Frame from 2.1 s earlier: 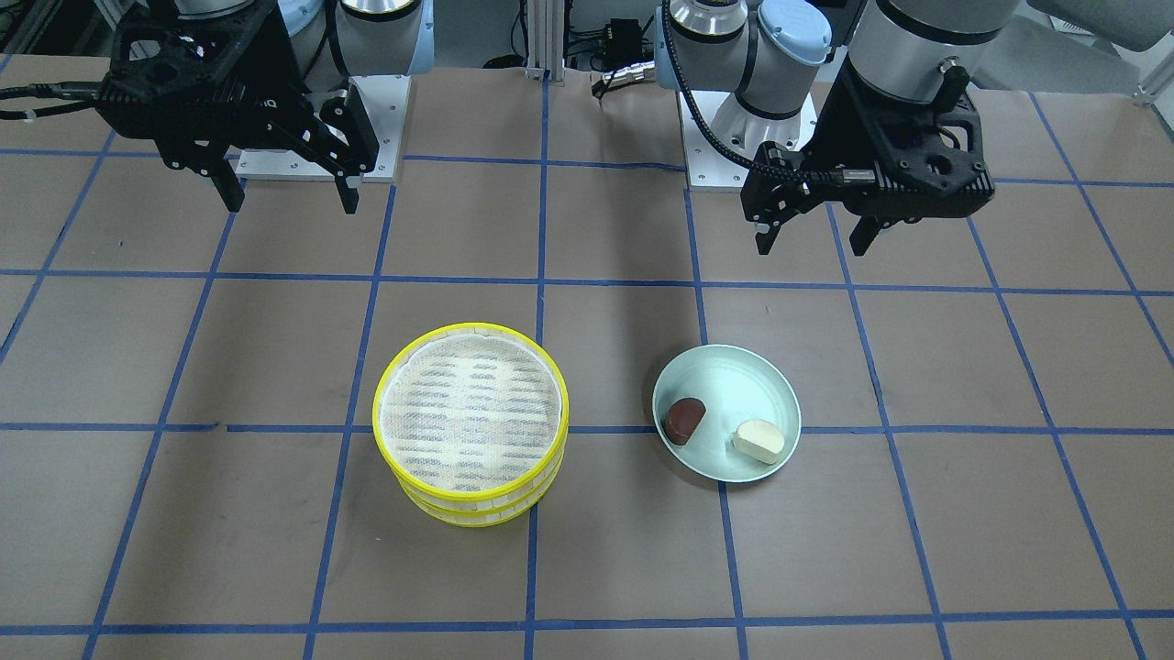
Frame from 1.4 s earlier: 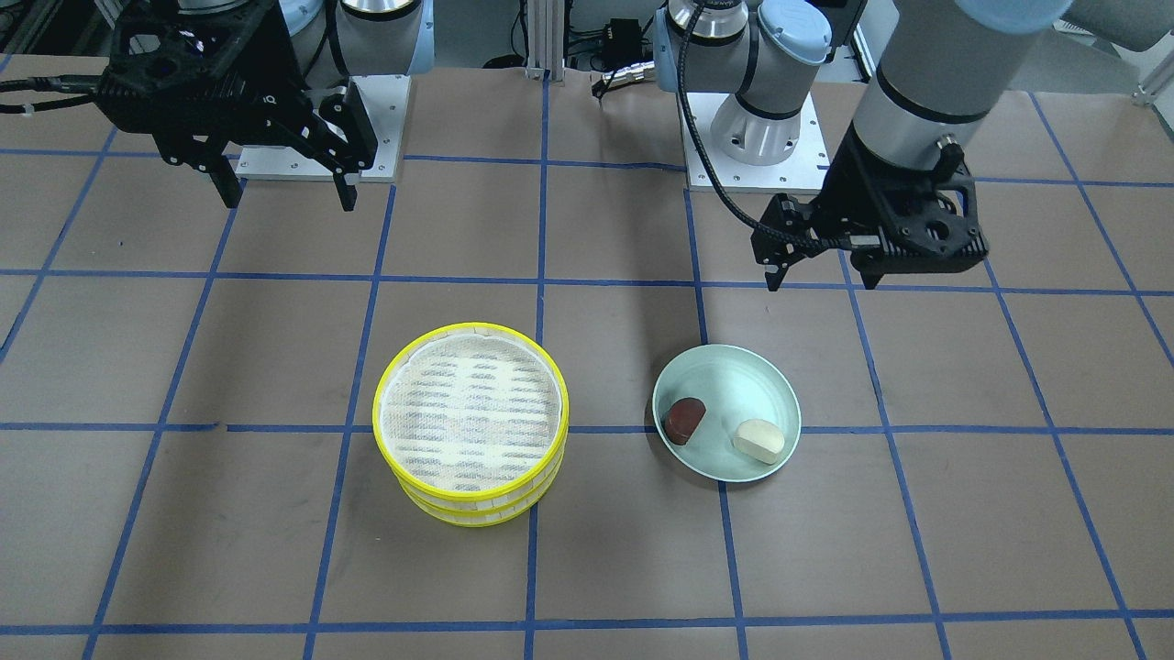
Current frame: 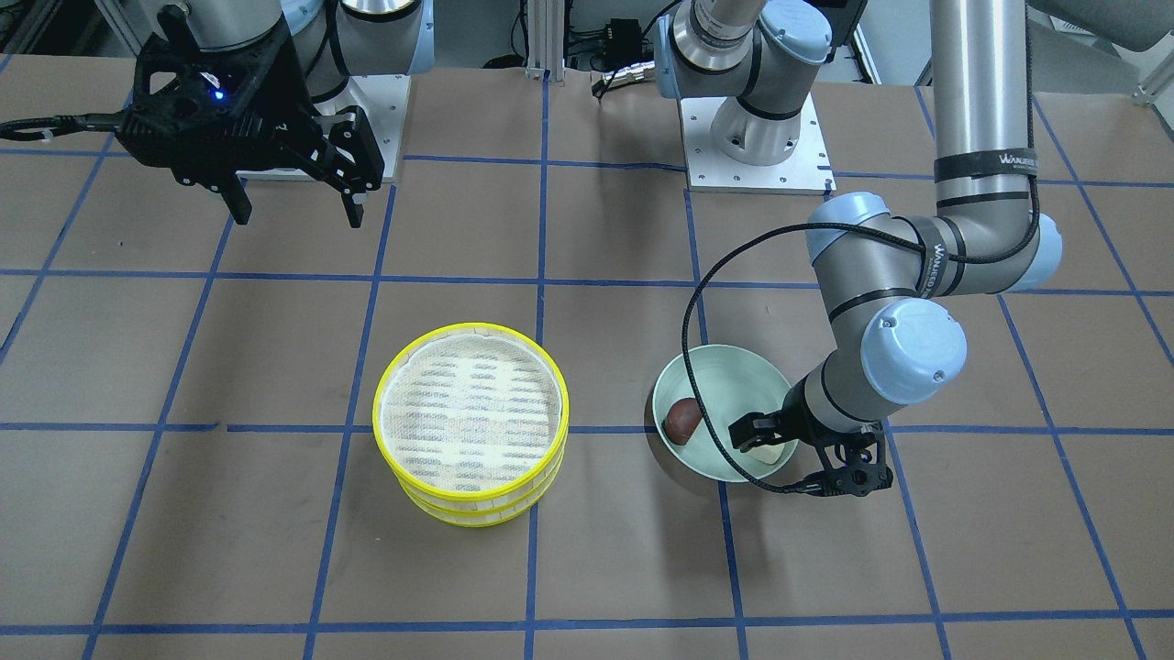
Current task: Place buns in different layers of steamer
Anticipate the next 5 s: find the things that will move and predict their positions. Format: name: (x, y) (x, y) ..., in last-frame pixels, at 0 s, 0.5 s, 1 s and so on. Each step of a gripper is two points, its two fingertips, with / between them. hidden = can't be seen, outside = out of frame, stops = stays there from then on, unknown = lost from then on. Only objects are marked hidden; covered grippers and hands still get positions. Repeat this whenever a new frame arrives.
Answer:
yellow-rimmed steamer layer: (471, 414) (471, 414) (471, 414) (471, 414) (470, 414) (469, 414) (459, 407) (438, 387) (391, 380) (335, 379) (288, 378)
robot's left gripper: (808, 435)/(744, 444) (799, 440)/(741, 449) (792, 440)/(736, 449) (785, 441)/(734, 449) (764, 445)/(750, 447) (760, 445)/(755, 446) (763, 445)/(758, 446) (777, 447)/(772, 448) (744, 427)/(739, 427) (585, 409)/(579, 410) (508, 403)/(503, 405)
robot's right gripper: (355, 222)/(252, 219) (355, 224)/(253, 221) (355, 220)/(254, 217) (358, 221)/(258, 218) (388, 306)/(302, 304) (407, 383)/(347, 382) (384, 391)/(374, 390) (367, 378)/(359, 378) (235, 370)/(227, 370) (193, 377)/(185, 378) (198, 377)/(190, 377)

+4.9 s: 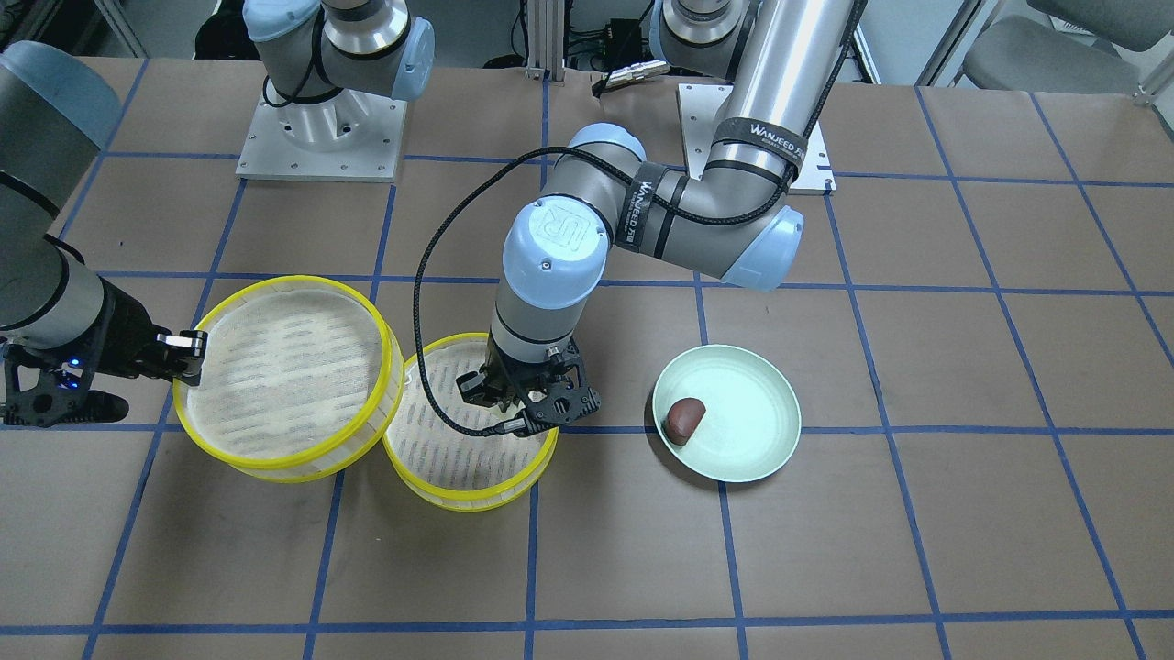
yellow-rimmed steamer layer: (288, 378) (291, 379) (295, 379) (329, 379) (408, 393) (442, 399) (462, 403) stops
robot's left gripper: (512, 404)/(507, 405) (518, 399)/(489, 409) (531, 394)/(479, 412) (574, 408)/(516, 423) (702, 418)/(644, 422) (723, 402)/(670, 401) (721, 410)/(668, 410) (717, 411)/(668, 412) (705, 415)/(679, 416) (699, 418)/(694, 418) (718, 408)/(713, 408)
robot's right gripper: (197, 377)/(189, 377) (199, 376)/(192, 376) (202, 377)/(195, 377) (233, 376)/(225, 376) (319, 381)/(312, 381) (366, 400)/(359, 400) (377, 401)/(370, 401) (380, 395)/(373, 396) (392, 390)/(372, 390) (425, 384)/(360, 386) (390, 306)/(297, 309)

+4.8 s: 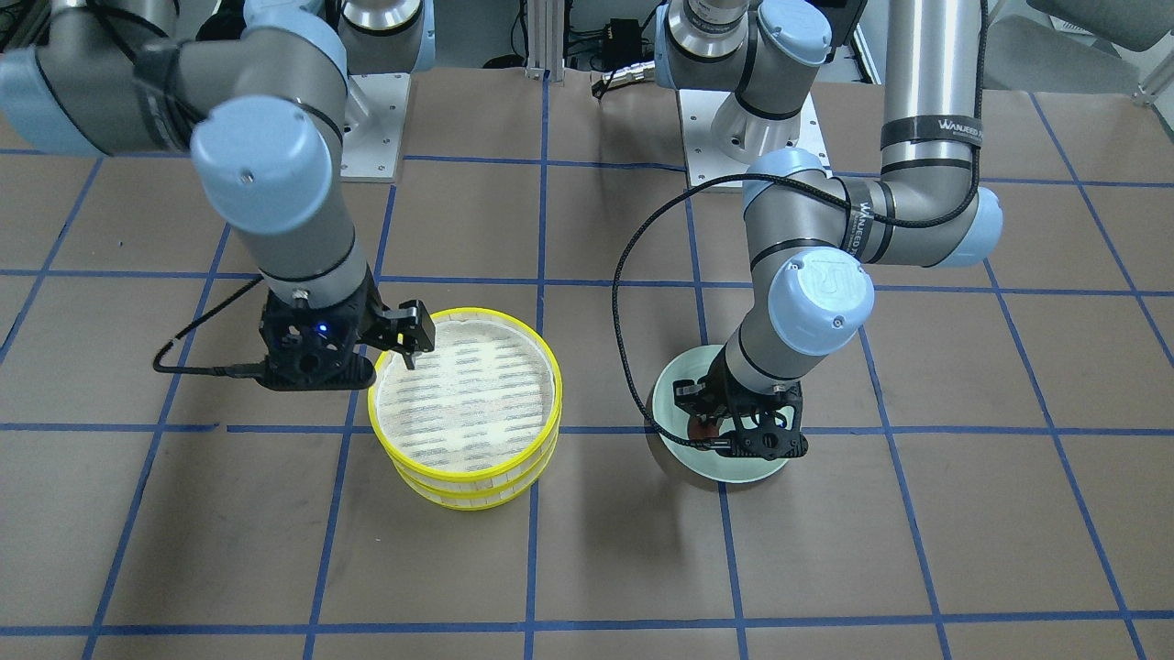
brown bun: (703, 427) (698, 383) (661, 340) (569, 350) (516, 365) (535, 387) stops
robot's left gripper: (709, 416)/(704, 416) (727, 386)/(721, 387) (665, 324)/(659, 324) (546, 328)/(540, 329) (514, 353)/(495, 358) (534, 356)/(472, 371) (608, 358)/(528, 370) (762, 328)/(675, 330) (860, 261)/(768, 264) (870, 235)/(777, 238) (869, 226)/(776, 228)
robot's right gripper: (411, 360)/(328, 362) (375, 238)/(274, 241) (359, 199)/(257, 200) (351, 192)/(249, 192) stops

